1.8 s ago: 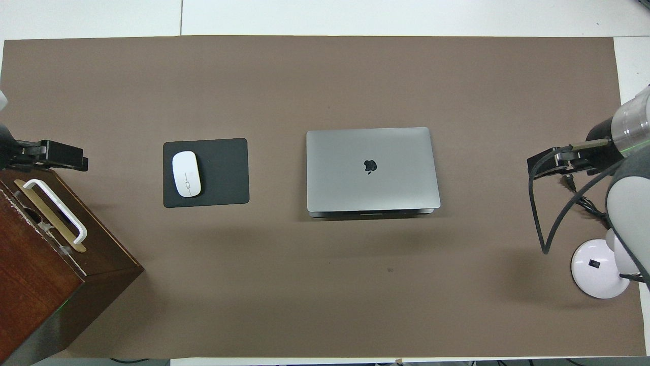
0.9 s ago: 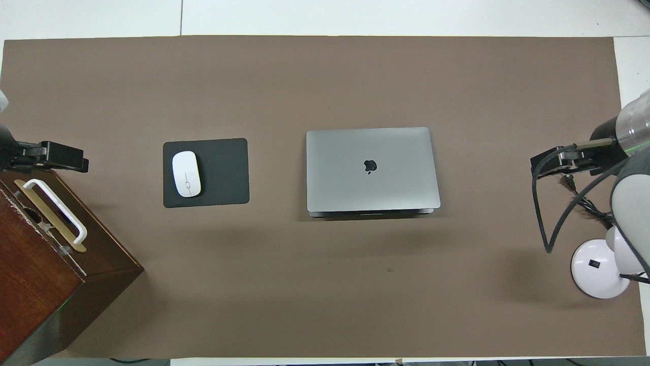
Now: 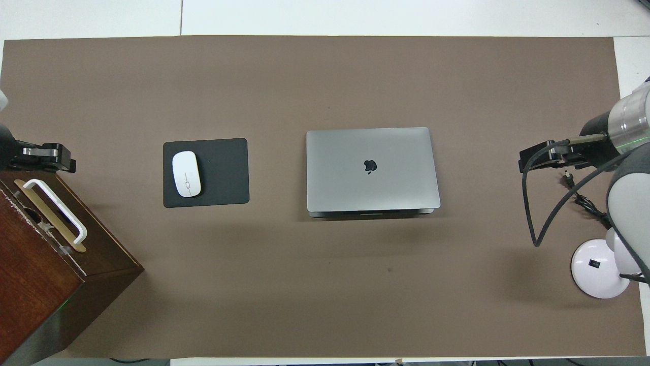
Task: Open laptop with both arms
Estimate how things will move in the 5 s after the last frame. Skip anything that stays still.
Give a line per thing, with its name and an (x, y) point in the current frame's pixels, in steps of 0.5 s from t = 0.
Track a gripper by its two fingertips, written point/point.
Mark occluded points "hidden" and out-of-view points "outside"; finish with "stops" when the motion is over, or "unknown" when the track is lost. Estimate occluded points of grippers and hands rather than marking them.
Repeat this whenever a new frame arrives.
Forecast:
robot's left gripper: (64, 162)/(57, 163) (67, 132)/(66, 132) (89, 120)/(89, 120) (157, 134)/(157, 134) (213, 156)/(213, 156) (251, 196)/(251, 196) (284, 221)/(283, 221) (299, 236)/(298, 236) (303, 235)/(303, 234) (312, 223)/(312, 223) (312, 215)/(312, 215)
robot's right gripper: (573, 162)/(522, 166) (569, 154)/(519, 161) (545, 150)/(499, 168) (516, 156)/(477, 182) (485, 166)/(451, 199) (455, 181)/(427, 215) (440, 193)/(417, 227) (435, 196)/(412, 228) (431, 197)/(408, 228) (415, 197)/(394, 228) (413, 198)/(392, 228)

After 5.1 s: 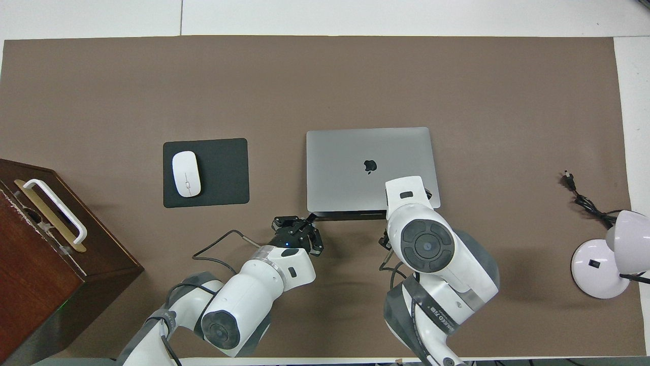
robot's right gripper: (413, 197)/(392, 228) (410, 197)/(389, 227) (410, 196)/(390, 227) (409, 192)/(388, 223) (410, 183)/(388, 213) (409, 177)/(387, 208) (411, 169)/(389, 200) (435, 139)/(410, 171) (441, 126)/(414, 159) (466, 97)/(436, 130) (473, 85)/(442, 116)

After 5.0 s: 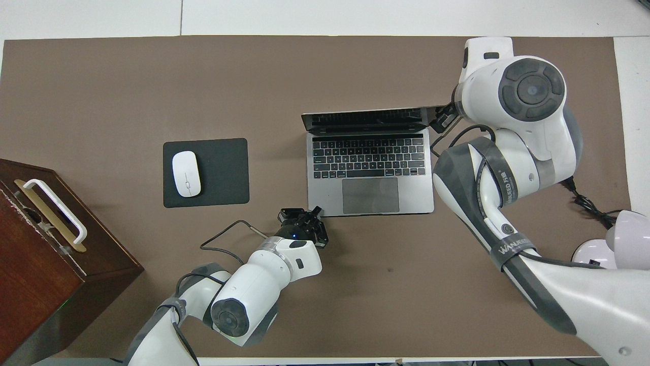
robot's left gripper: (317, 207)/(317, 207) (317, 207)/(317, 207) (317, 207)/(317, 207) (317, 207)/(317, 207) (313, 201)/(313, 201) (304, 194)/(303, 194) (284, 191)/(284, 191) (245, 181)/(245, 181) (197, 186)/(196, 185) (142, 185)/(142, 185) (84, 185)/(84, 185)
robot's right gripper: (474, 84)/(442, 116) (476, 73)/(443, 103) (473, 77)/(439, 105) (485, 86)/(448, 113) (516, 106)/(473, 128) (535, 132)/(486, 149) (578, 176)/(523, 188) (580, 195)/(528, 204) (581, 180)/(530, 187) (571, 178)/(519, 186) (568, 173)/(517, 180)

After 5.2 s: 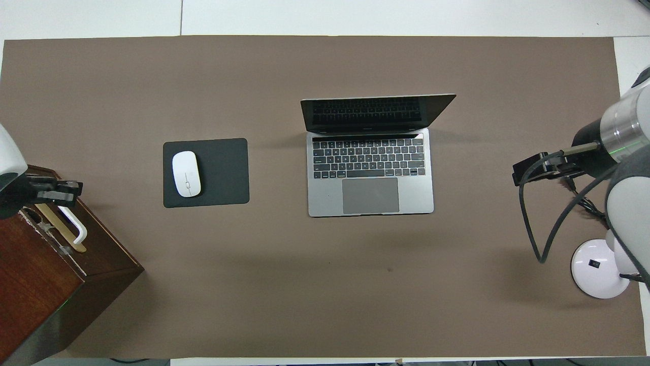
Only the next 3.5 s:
robot's left gripper: (76, 188)/(71, 187) (72, 192)/(21, 185) (69, 192)/(9, 185) (47, 184)/outside (58, 168)/(0, 165) (59, 165)/outside (49, 165)/outside (50, 166)/outside
robot's right gripper: (570, 172)/(519, 179) (577, 171)/(526, 177) (583, 167)/(531, 172) (602, 167)/(547, 172) stops

